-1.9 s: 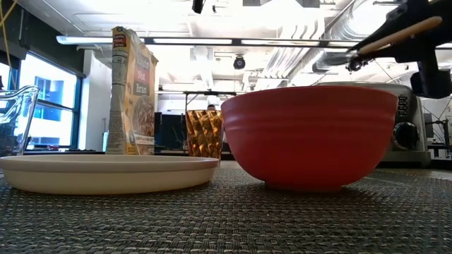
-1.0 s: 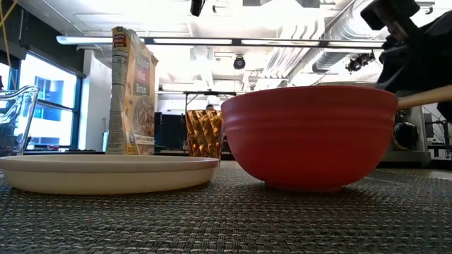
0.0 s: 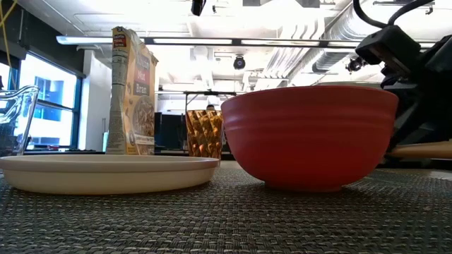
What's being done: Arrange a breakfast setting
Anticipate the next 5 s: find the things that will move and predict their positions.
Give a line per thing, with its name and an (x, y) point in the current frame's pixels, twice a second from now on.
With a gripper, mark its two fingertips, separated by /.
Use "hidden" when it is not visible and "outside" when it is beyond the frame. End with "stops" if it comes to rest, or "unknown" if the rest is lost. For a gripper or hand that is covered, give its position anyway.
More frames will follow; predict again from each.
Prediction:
wooden-handled utensil: (410, 151) (412, 153) (412, 157) (412, 160) (412, 182) stops
robot's right gripper: (368, 158)/(368, 158) (373, 163)/(377, 166) (375, 166)/(380, 169) (373, 165)/(380, 170) (369, 163)/(384, 173) (373, 129)/(387, 138) (342, 68)/(349, 76) (332, 33)/(336, 40) (329, 28)/(333, 33) (322, 34)/(326, 37) (318, 55)/(324, 56)

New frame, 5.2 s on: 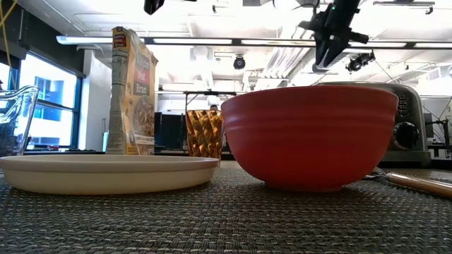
bagel half: hidden hidden hidden hidden hidden (327, 75) (323, 54) (306, 31) hidden hidden hidden
robot's right gripper: (316, 64)/(322, 65) (321, 81)/(328, 81) (324, 88)/(330, 88) (326, 91)/(329, 91) (327, 90)/(327, 90) (328, 70)/(328, 70) (325, 43)/(325, 43) (310, 20)/(310, 20) outside outside outside

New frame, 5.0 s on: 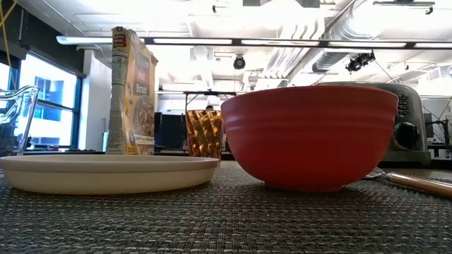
bagel half: hidden hidden hidden hidden hidden hidden (128, 39) (125, 71) (122, 102) (119, 126) (114, 133)
robot's left gripper: outside outside outside outside outside outside (96, 48)/(96, 45) (78, 96)/(78, 93) (91, 100)/(91, 98) (90, 121)/(90, 119) (85, 127)/(84, 124)

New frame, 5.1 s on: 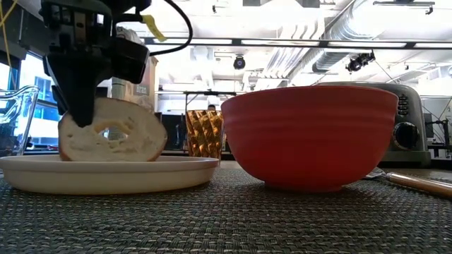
bagel half: (112, 133) (117, 142) (121, 151) (125, 158) stops
robot's left gripper: (83, 129)/(83, 124) (87, 135)/(89, 126) (88, 131)/(90, 119) (88, 119)/(90, 105) (126, 68)/(127, 47) outside outside outside outside (99, 21)/(101, 3) (96, 47)/(101, 36)

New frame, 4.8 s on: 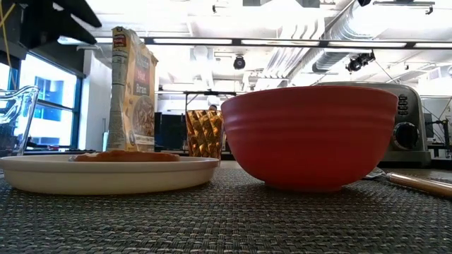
robot's left gripper: (96, 41)/(100, 27) (99, 51)/(104, 41) (100, 62)/(107, 55) (102, 87)/(114, 79) (107, 95)/(130, 84) (108, 109)/(135, 102) (112, 110)/(140, 108) (113, 114)/(137, 113) (121, 114)/(129, 114) (124, 114)/(124, 114) (123, 104)/(123, 104)

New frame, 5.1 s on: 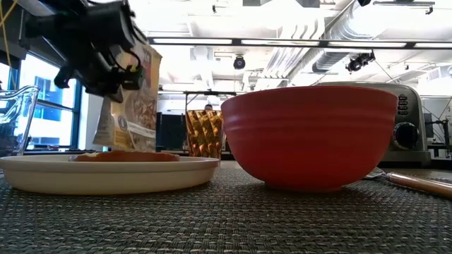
Raisin Nut Bran cereal box: (130, 89) (135, 61) (148, 17) (169, 1) (175, 4) (181, 8) (180, 24) (177, 44) (183, 50) (188, 43) (203, 32)
robot's left gripper: (123, 99)/(123, 99) (124, 70)/(124, 70) (133, 21)/(133, 21) outside outside outside (133, 18)/(133, 18) (125, 30)/(125, 30) (132, 32)/(132, 32) (133, 13)/(133, 13) outside

